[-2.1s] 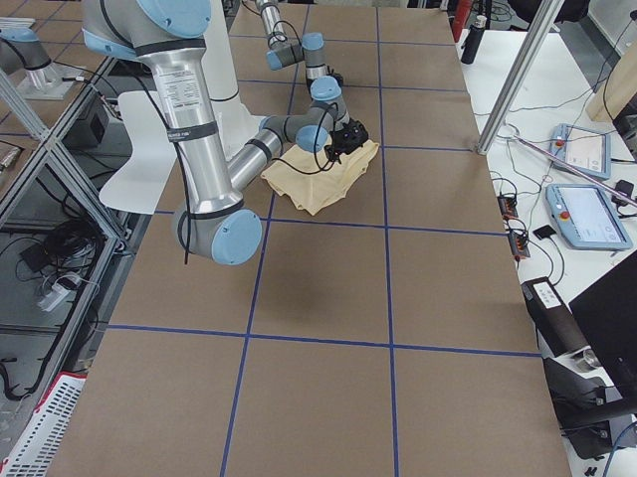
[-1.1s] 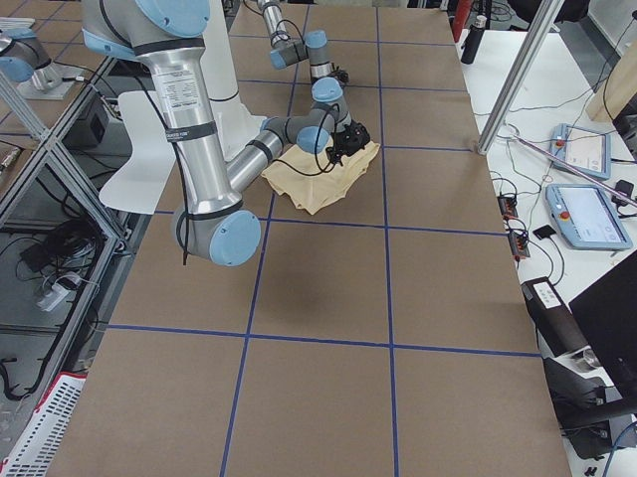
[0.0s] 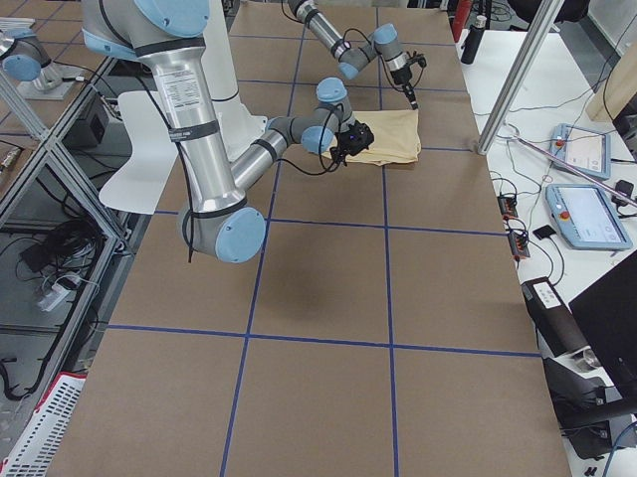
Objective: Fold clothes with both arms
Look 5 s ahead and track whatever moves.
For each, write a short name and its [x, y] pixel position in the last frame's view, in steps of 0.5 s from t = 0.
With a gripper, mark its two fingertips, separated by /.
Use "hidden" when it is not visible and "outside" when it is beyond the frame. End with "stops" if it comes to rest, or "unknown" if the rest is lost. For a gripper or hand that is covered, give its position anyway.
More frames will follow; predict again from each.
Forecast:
robot's left gripper: [415, 109]/[415, 109] [417, 97]/[419, 102] [413, 92]/[415, 97] stops
robot's right gripper: [366, 150]/[346, 165] [350, 139]/[331, 153] [330, 140]/[311, 152] [332, 142]/[315, 153] [334, 144]/[318, 153] [334, 143]/[318, 152] [329, 144]/[321, 149] [325, 147]/[324, 147] [329, 145]/[321, 150] stops

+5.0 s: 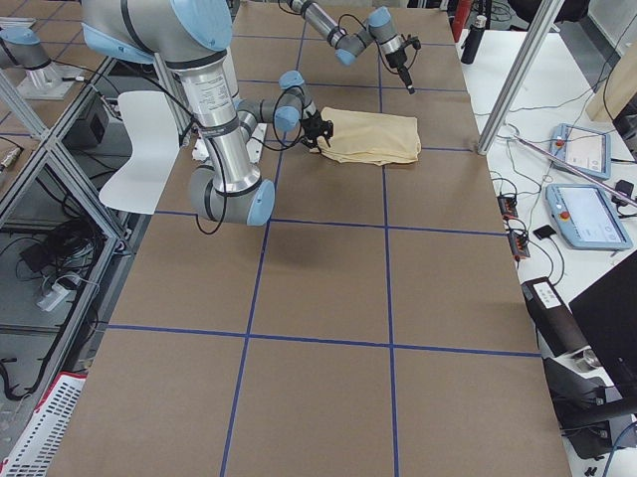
robot's left gripper: [411, 90]/[413, 94] [411, 90]/[413, 94] [410, 90]/[413, 94] [398, 87]/[402, 89] [361, 98]/[365, 98] [328, 111]/[332, 111] [316, 115]/[320, 116] stops
robot's right gripper: [329, 147]/[321, 152] [329, 149]/[323, 152] [326, 148]/[326, 148] [322, 151]/[321, 151] stops

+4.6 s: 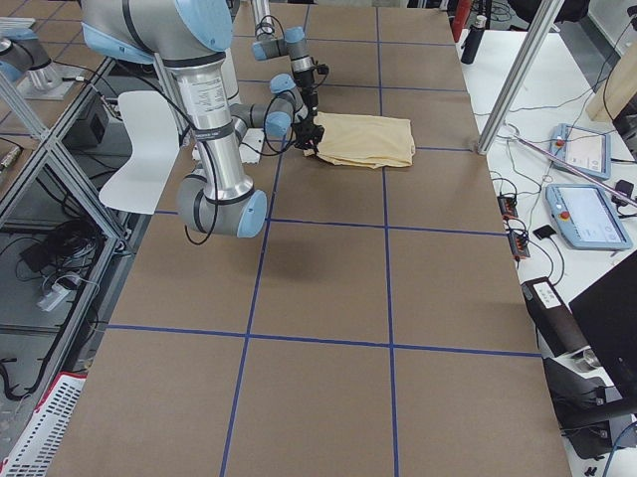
pale yellow shirt: [362, 140] [362, 140] [362, 140] [362, 140] [362, 140] [362, 140] [362, 140] [361, 140] [358, 139] [345, 136] [343, 135]
robot's left gripper: [313, 116]/[316, 117] [314, 117]/[316, 118] [316, 116]/[316, 116] [315, 113]/[315, 113] [315, 113]/[317, 114] [315, 114]/[318, 116] [316, 117]/[318, 118] [322, 115]/[323, 115] [318, 111]/[318, 111] [290, 105]/[290, 105] [296, 98]/[296, 98]
robot's right gripper: [317, 153]/[317, 153] [317, 152]/[317, 153] [318, 153]/[318, 153] [318, 153]/[318, 153] [319, 153]/[318, 153] [319, 153]/[318, 153] [319, 153]/[318, 153] [319, 153]/[318, 153] [317, 150]/[317, 150] [309, 146]/[309, 146] [310, 137]/[309, 137]

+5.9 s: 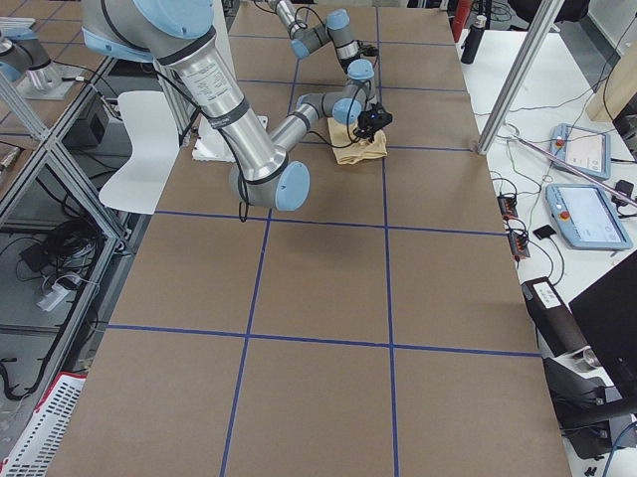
pale yellow shirt: [356, 138] [369, 136] stops
robot's left gripper: [365, 102]/[365, 102] [387, 102]/[390, 104] [391, 90]/[400, 93] [394, 68]/[396, 74] [392, 28]/[386, 37] [384, 1]/[375, 10] outside/[373, 8] [377, 2]/[372, 9] [373, 1]/[368, 8] outside/[362, 6] outside/[362, 3]
robot's right gripper: [371, 142]/[371, 142] [409, 145]/[403, 150] [432, 139]/[417, 153] [441, 172]/[430, 191] [443, 233]/[442, 260] [420, 295]/[424, 329] [403, 300]/[406, 335] [391, 304]/[393, 339] [384, 301]/[386, 336] [381, 294]/[383, 328] [367, 294]/[369, 328]

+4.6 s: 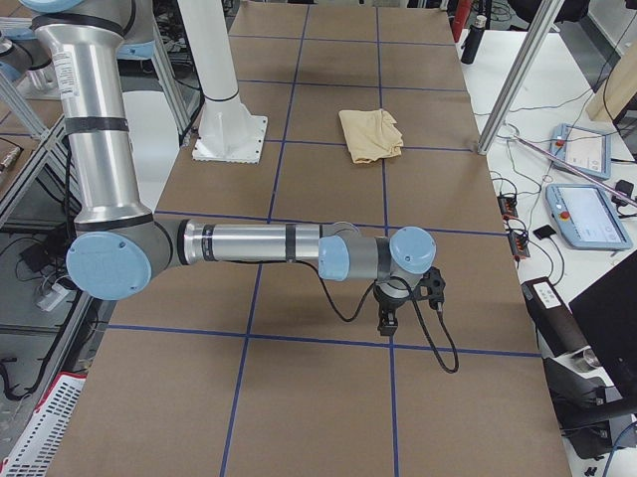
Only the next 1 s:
robot's right gripper: [379, 294]/[381, 328] [366, 292]/[369, 326] [361, 284]/[365, 318]

